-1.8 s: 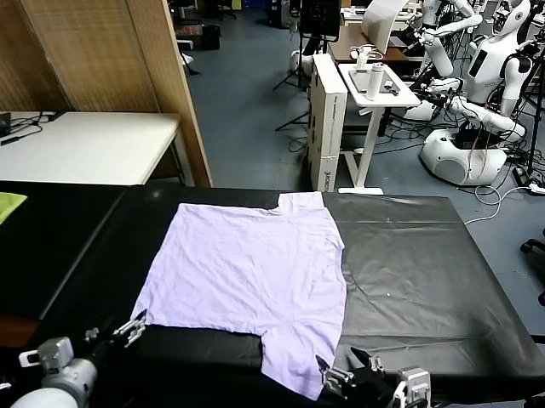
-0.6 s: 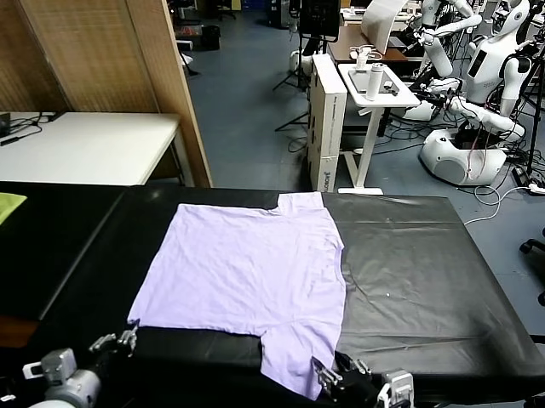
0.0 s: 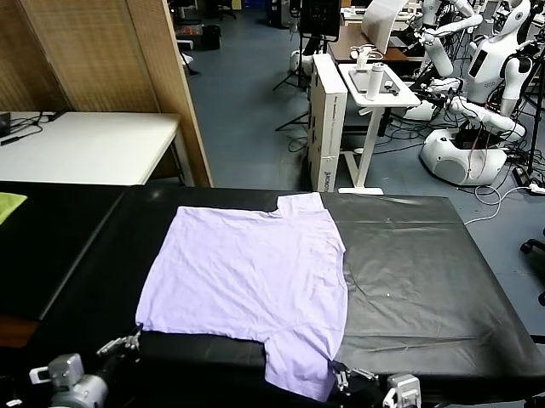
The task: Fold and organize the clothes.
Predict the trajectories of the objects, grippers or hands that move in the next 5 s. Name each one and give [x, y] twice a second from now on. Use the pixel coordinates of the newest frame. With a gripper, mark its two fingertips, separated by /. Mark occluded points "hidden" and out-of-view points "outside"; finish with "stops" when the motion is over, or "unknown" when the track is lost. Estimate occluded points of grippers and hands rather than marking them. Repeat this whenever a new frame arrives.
lavender T-shirt: [260, 280] [261, 281] [266, 265] [263, 255] [261, 252] [259, 250] [258, 250] [258, 251] [258, 252] [259, 260] [259, 270]
robot's left gripper: [143, 325]/[147, 324] [145, 316]/[149, 315] [155, 275]/[158, 274] [165, 257]/[168, 257] [160, 253]/[163, 253] [156, 254]/[167, 252] [147, 265]/[179, 261] [147, 278]/[178, 273] [153, 279]/[171, 276] [159, 289]/[162, 288] [156, 315]/[160, 314]
robot's right gripper: [337, 352]/[333, 352] [344, 315]/[340, 315] [346, 277]/[343, 277] [339, 262]/[337, 263] [332, 256]/[329, 256] [346, 259]/[320, 264] [356, 280]/[325, 288] [352, 286]/[325, 294] [344, 292]/[339, 293] [359, 306]/[354, 308] [364, 315]/[352, 319]

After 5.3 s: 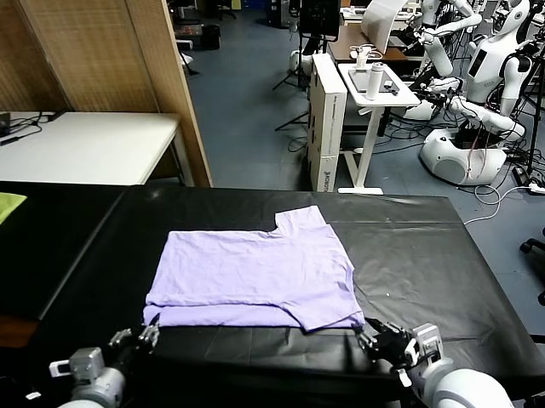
robot's left gripper: [143, 316]/[164, 313] [131, 306]/[166, 300] [131, 296]/[165, 289] [132, 280]/[165, 272] [141, 251]/[172, 245] [151, 232]/[180, 228] [157, 226]/[185, 222] [159, 230]/[187, 225] [166, 232]/[182, 229] [175, 231]/[179, 230] [173, 227]/[177, 226]
robot's right gripper: [374, 314]/[341, 326] [377, 301]/[342, 311] [380, 285]/[346, 294] [374, 250]/[344, 256] [356, 221]/[328, 226] [342, 214]/[315, 218] [338, 211]/[312, 215] [336, 214]/[310, 218] [330, 216]/[312, 218] [322, 212]/[319, 213] [324, 206]/[321, 207]

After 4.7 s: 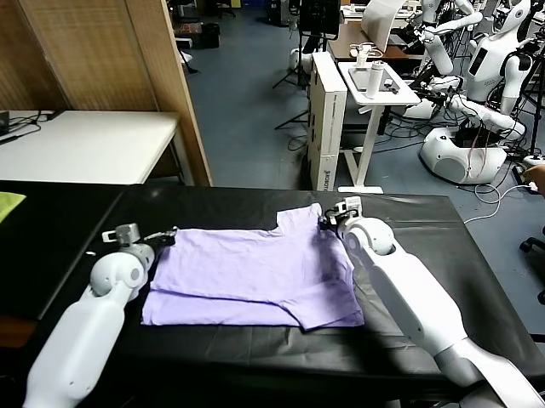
lavender T-shirt: [258, 275] [261, 273] [261, 273] [259, 276] [257, 281] [259, 285] [262, 288] stops
robot's left gripper: [176, 228]/[179, 227] [172, 227]/[176, 227] [166, 235]/[170, 234] [166, 233]/[170, 233] [173, 233]/[176, 232] [169, 242]/[173, 241] [169, 253]/[173, 253] [163, 262]/[166, 261] [155, 270]/[169, 268] [143, 259]/[174, 254] [151, 252]/[180, 247]
robot's right gripper: [321, 207]/[319, 208] [329, 204]/[326, 204] [340, 211]/[338, 212] [347, 232]/[345, 233] [348, 255]/[346, 256] [350, 270]/[347, 271] [353, 275]/[350, 276] [351, 277]/[349, 277] [359, 276]/[344, 281] [371, 244]/[342, 250] [366, 242]/[339, 244]

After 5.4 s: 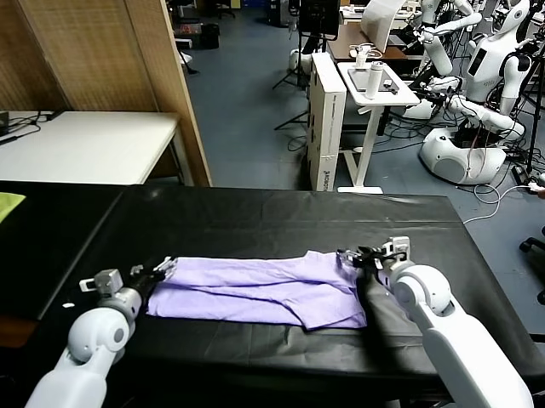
lavender T-shirt: [263, 290] [263, 290] [263, 286] [264, 279] [264, 279] [264, 279] [264, 279] [264, 279] [264, 279] [262, 279] [233, 276]
robot's left gripper: [153, 257]/[182, 252] [167, 260]/[174, 259] [173, 254]/[175, 253] [171, 243]/[175, 243] [148, 253]/[176, 247] [156, 264]/[179, 255] [163, 269]/[185, 259] [167, 269]/[189, 259] [168, 268]/[187, 259] [178, 266]/[182, 264] [152, 264]/[154, 264]
robot's right gripper: [361, 246]/[336, 248] [350, 250]/[345, 250] [351, 243]/[349, 243] [353, 240]/[341, 241] [380, 240]/[350, 242] [387, 242]/[357, 245] [387, 245]/[357, 247] [385, 245]/[355, 247] [382, 246]/[352, 248] [379, 247]/[349, 249] [377, 248]/[347, 249]

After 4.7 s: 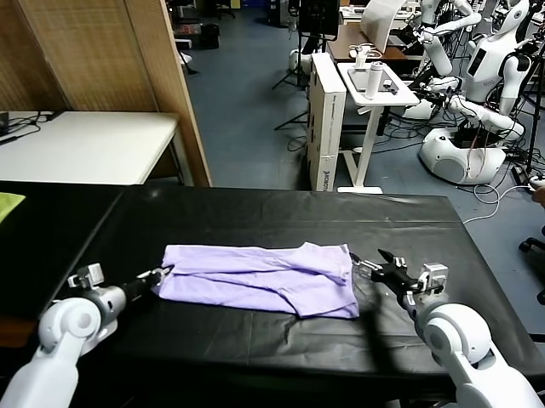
lavender T-shirt: [261, 279] [215, 275] [226, 275] [236, 275] [242, 275] [245, 275] [247, 275] [252, 275] stops
robot's left gripper: [176, 265]/[178, 264] [129, 257]/[132, 257] [148, 262]/[152, 262] [211, 256]/[214, 256] [245, 260]/[248, 260] [259, 261]/[262, 261] [265, 264]/[268, 264] [273, 263]/[276, 263] [275, 266]/[278, 266] [264, 254]/[291, 250] [224, 246]/[253, 242]
robot's right gripper: [379, 247]/[349, 249] [375, 250]/[346, 251] [379, 252]/[349, 253] [392, 260]/[361, 260] [392, 260]/[361, 260] [389, 260]/[358, 260] [389, 260]/[358, 260] [387, 261]/[357, 261] [383, 261]/[353, 262] [369, 258]/[338, 263] [321, 262]/[292, 272]

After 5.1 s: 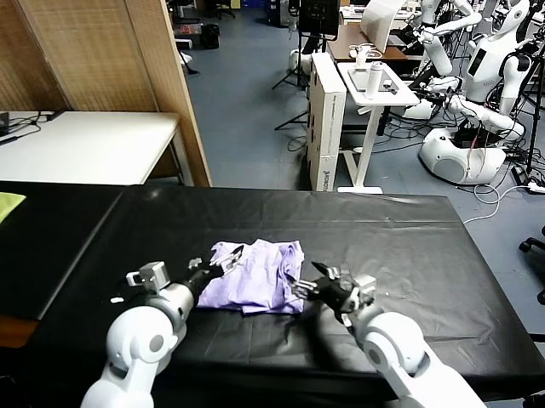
lavender T-shirt: [254, 276] [254, 276] [255, 276] [258, 275] [258, 275] [258, 275] [258, 275] [258, 275] [248, 275] [202, 271] [143, 263]
robot's left gripper: [220, 248]/[249, 244] [210, 256]/[239, 251] [206, 261]/[235, 255] [203, 259]/[232, 255] [198, 256]/[221, 247] [202, 264]/[221, 252] [207, 265]/[225, 252] [211, 265]/[226, 253] [216, 261]/[218, 259] [177, 255]/[179, 254] [107, 231]/[111, 230]
robot's right gripper: [312, 260]/[283, 270] [299, 248]/[271, 257] [294, 250]/[291, 251] [316, 243]/[290, 248] [334, 238]/[305, 243] [336, 240]/[306, 246] [335, 242]/[306, 247] [335, 243]/[305, 249] stops

